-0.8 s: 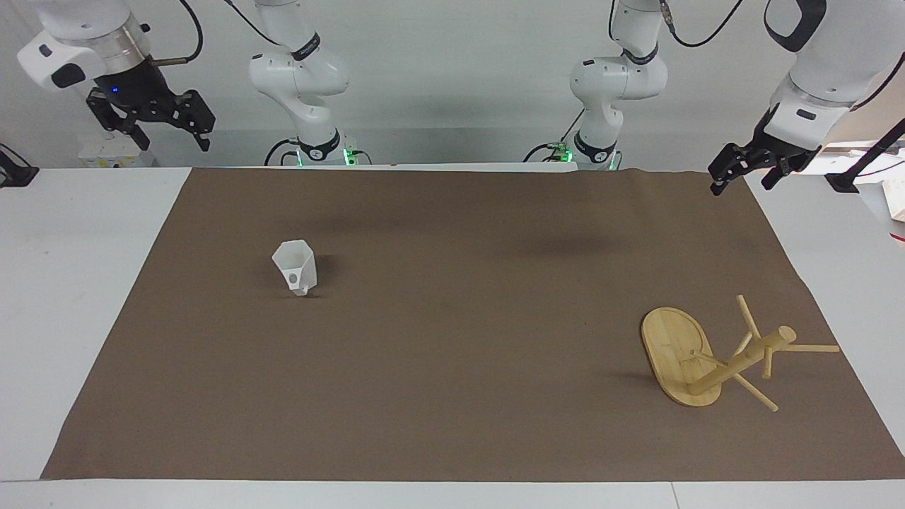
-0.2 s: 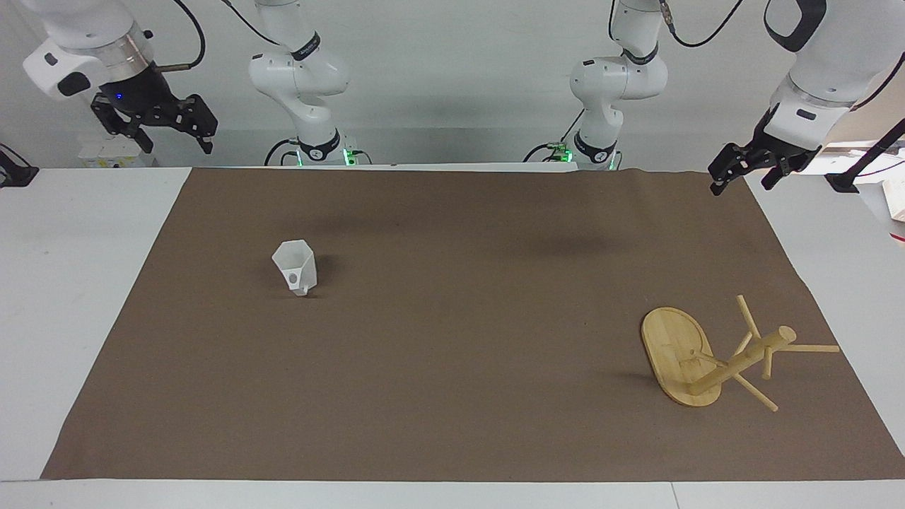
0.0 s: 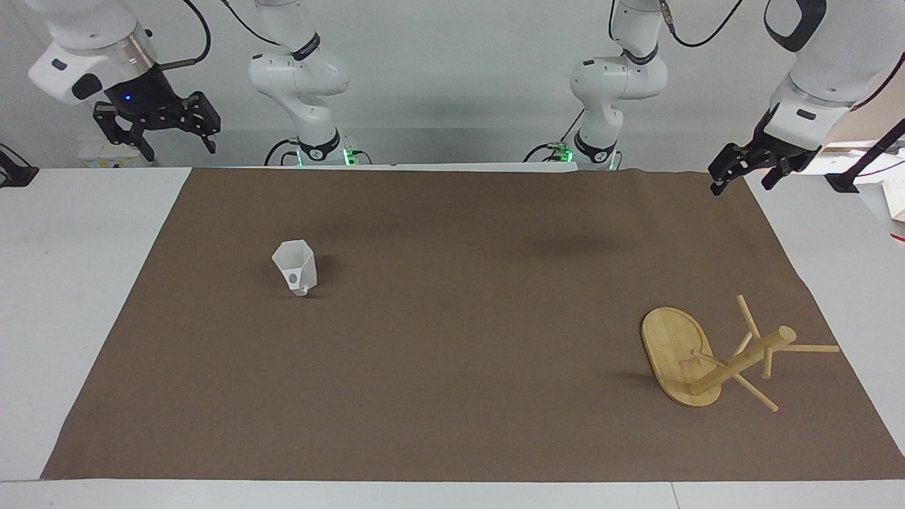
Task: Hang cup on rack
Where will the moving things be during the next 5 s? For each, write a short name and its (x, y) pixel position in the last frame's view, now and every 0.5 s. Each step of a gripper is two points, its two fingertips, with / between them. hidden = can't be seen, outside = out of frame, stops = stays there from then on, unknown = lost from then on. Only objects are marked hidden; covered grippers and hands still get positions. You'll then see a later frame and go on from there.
white faceted cup: (294, 267) (294, 267) (294, 267) (294, 267) (294, 267) (294, 267) (295, 267) (301, 267) (327, 269) (405, 274) (463, 260)
robot's left gripper: (719, 191)/(766, 185) (719, 191)/(766, 185) (719, 191)/(766, 185) (719, 191)/(766, 185) (719, 191)/(766, 185) (719, 191)/(766, 185) (719, 191)/(766, 185) (719, 191)/(767, 185) (718, 196)/(766, 190) (586, 202)/(634, 201) (503, 237)/(549, 235)
robot's right gripper: (152, 156)/(210, 149) (165, 207)/(207, 175) (211, 259)/(230, 221) (261, 279)/(272, 247) (276, 287)/(286, 257) (292, 287)/(300, 257) (303, 287)/(310, 257) (314, 285)/(319, 260) (341, 288)/(345, 262) (423, 298)/(428, 268) (488, 275)/(496, 247)

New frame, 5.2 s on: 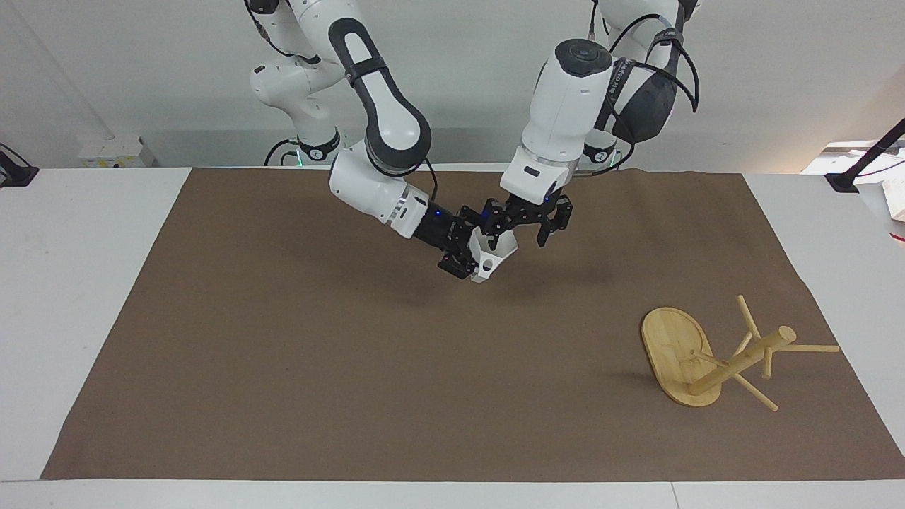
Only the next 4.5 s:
white faceted cup: (491, 253) (491, 254) (489, 255) (499, 265) (538, 298) (636, 358) (679, 358) (670, 350) (696, 355) (696, 369)
robot's left gripper: (496, 248)/(540, 244) (492, 239)/(531, 234) (509, 249)/(511, 249) (512, 252)/(513, 251) (552, 283)/(553, 283) (646, 339)/(647, 338) (683, 337)/(683, 336) (673, 328)/(673, 327) (719, 328)/(717, 319) (722, 309)/(722, 281)
robot's right gripper: (492, 274)/(500, 247) (491, 276)/(499, 248) (491, 276)/(500, 248) (487, 279)/(499, 244) (448, 284)/(456, 248) (301, 278)/(310, 237) (209, 217)/(250, 183) (179, 169)/(230, 162) (171, 164)/(225, 163) (166, 163)/(220, 163)

